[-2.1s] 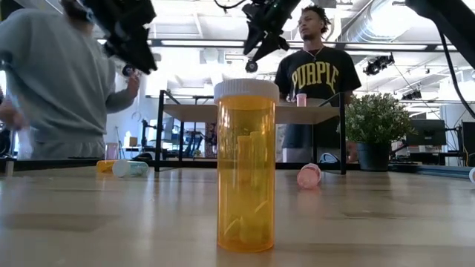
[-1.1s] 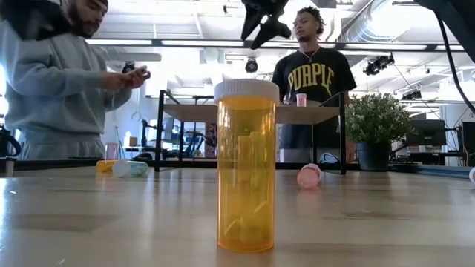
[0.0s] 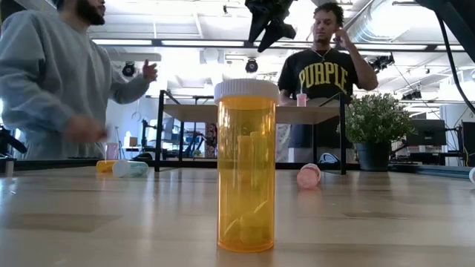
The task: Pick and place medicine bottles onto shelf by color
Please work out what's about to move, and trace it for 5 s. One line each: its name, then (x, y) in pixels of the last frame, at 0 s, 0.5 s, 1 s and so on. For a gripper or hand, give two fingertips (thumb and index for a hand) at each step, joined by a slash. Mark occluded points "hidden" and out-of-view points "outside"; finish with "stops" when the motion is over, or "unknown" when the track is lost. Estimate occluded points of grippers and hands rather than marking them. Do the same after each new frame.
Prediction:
pink-purple pill bottle: hidden hidden hidden hidden hidden hidden hidden (103, 73) (126, 71) (165, 57) (191, 60)
hand (person in gray) on the left: (102, 130)/(107, 136) (52, 145)/(50, 154) (24, 151)/(21, 159) (41, 149)/(40, 158) (51, 150)/(50, 158) (79, 140)/(79, 148) (112, 95)/(108, 102) (116, 102)/(111, 110) (98, 139)/(97, 147) (137, 80)/(143, 77) (167, 41)/(175, 34)
hand (person in gray) on the right: (146, 60)/(156, 65) (180, 68)/(189, 71) (163, 63)/(172, 69) (175, 65)/(194, 68) (166, 88)/(177, 94) (130, 131)/(129, 137) (171, 90)/(178, 85) (143, 127)/(144, 132) outside (176, 71)/(189, 74) (142, 61)/(149, 57)
robot's left gripper: outside outside outside outside outside outside outside (99, 62)/(89, 50) (128, 70)/(123, 64) (168, 47)/(166, 45) (197, 50)/(197, 49)
robot's right gripper: (251, 43)/(259, 51) (250, 42)/(259, 51) (250, 42)/(258, 51) (250, 42)/(258, 51) (250, 42)/(258, 51) (249, 42)/(258, 51) (257, 25)/(265, 34) (261, 23)/(269, 32) (262, 27)/(272, 34) (262, 29)/(272, 37) (263, 31)/(273, 38)

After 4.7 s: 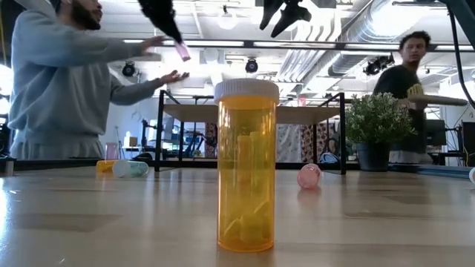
pink-purple pill bottle: (181, 50) (198, 67) (199, 88) (198, 92) (196, 95) stops
hand (person in gray) on the left: (159, 46)/(167, 38) (172, 37)/(180, 32) (119, 132)/(119, 141) (101, 140)/(100, 148) (83, 148)/(81, 154) (65, 156)/(62, 161) (64, 156)/(62, 161) (64, 156)/(62, 161) (58, 156)/(57, 162) (68, 154)/(65, 160) (87, 153)/(84, 159)
hand (person in gray) on the right: (176, 71)/(189, 74) (119, 53)/(123, 46) (121, 133)/(120, 142) (112, 140)/(113, 147) (103, 146)/(105, 153) (94, 152)/(97, 158) (94, 152)/(98, 158) (95, 152)/(98, 158) (95, 152)/(99, 158) outside (131, 154)/(135, 158)
robot's left gripper: (183, 44)/(182, 42) (198, 62)/(199, 62) (198, 85)/(199, 84) (195, 94)/(197, 93) (196, 94)/(198, 93) (195, 95)/(197, 93) (194, 97)/(196, 95) (195, 97)/(196, 95) (196, 97)/(198, 95) (196, 97)/(199, 95) (199, 92)/(202, 91)

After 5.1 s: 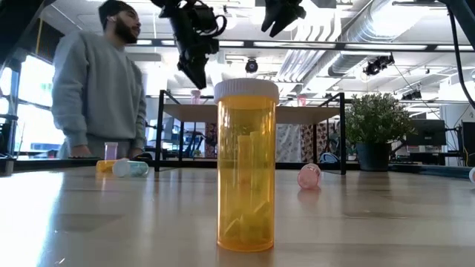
hand (person in gray) on the left: (91, 153)/(88, 159) (113, 151)/(110, 158) (136, 150)/(132, 157) stops
robot's left gripper: (201, 88)/(204, 87) (183, 73)/(187, 69) (181, 92)/(185, 89) (186, 93)/(190, 91) (188, 93)/(193, 92) (189, 92)/(193, 92) (189, 87)/(194, 86) (190, 52)/(195, 49) (179, 59)/(183, 53) (164, 53)/(166, 46) (163, 51)/(165, 44)
robot's right gripper: (263, 32)/(271, 37) (263, 32)/(271, 37) (264, 32)/(272, 37) (265, 33)/(272, 37) (265, 33)/(272, 37) (265, 33)/(272, 37) (265, 33)/(272, 37) (283, 25)/(289, 30) (282, 12)/(290, 21) (320, 32)/(332, 39) (379, 57)/(401, 62)

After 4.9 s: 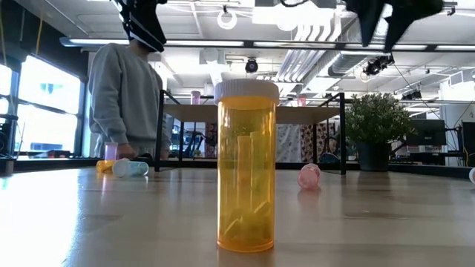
orange pill bottle with white cap: (474, 175) (474, 175) (474, 175) (474, 175) (474, 175) hidden hidden (467, 176) (397, 147) (330, 99) (302, 67)
hand (person in gray) on the left: (136, 151)/(132, 158) (136, 151)/(132, 158) (135, 151)/(132, 158) (135, 151)/(131, 158) (135, 151)/(132, 158) (137, 151)/(133, 158) outside outside outside outside (450, 156)/(447, 165)
hand (person in gray) on the right: outside (186, 150)/(186, 156) (191, 143)/(193, 149) (196, 136)/(201, 142) (197, 136)/(200, 144) (193, 142)/(192, 153) outside outside outside outside outside
robot's right gripper: (368, 50)/(388, 55) (417, 99)/(446, 101) (450, 136)/outside (471, 164)/outside outside outside outside (473, 187)/outside (379, 152)/(392, 160) (315, 88)/(321, 98) (294, 59)/(299, 64)

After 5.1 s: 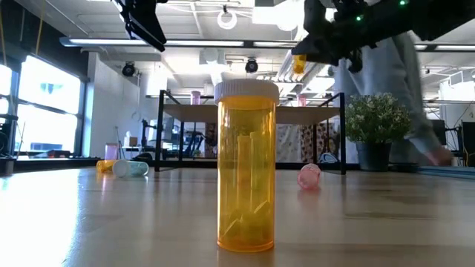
robot's left gripper: (164, 50)/(165, 44) (164, 50)/(165, 44) (164, 51)/(165, 44) (164, 51)/(165, 44) (164, 51)/(165, 44) (164, 51)/(165, 44) (164, 51)/(165, 45) (163, 51)/(165, 45) (169, 49)/(172, 43) (177, 44)/(182, 39) (176, 45)/(181, 40)
robot's right gripper: (293, 52)/(298, 57) (276, 44)/(282, 46) (262, 78)/(269, 80) (261, 91)/(268, 93) (264, 94)/(273, 96) (262, 89)/(275, 92) (258, 66)/(271, 69) (255, 45)/(265, 51) (271, 52)/(274, 60) (271, 67)/(274, 73) (269, 82)/(272, 86)

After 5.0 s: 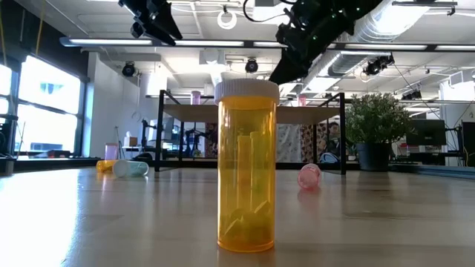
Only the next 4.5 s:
robot's right gripper: (269, 82)/(272, 86) (268, 84)/(271, 89) (265, 89)/(269, 94) (266, 90)/(268, 93) (265, 89)/(268, 91) (267, 78)/(270, 80) (262, 90)/(265, 92) (264, 98)/(267, 99) stops

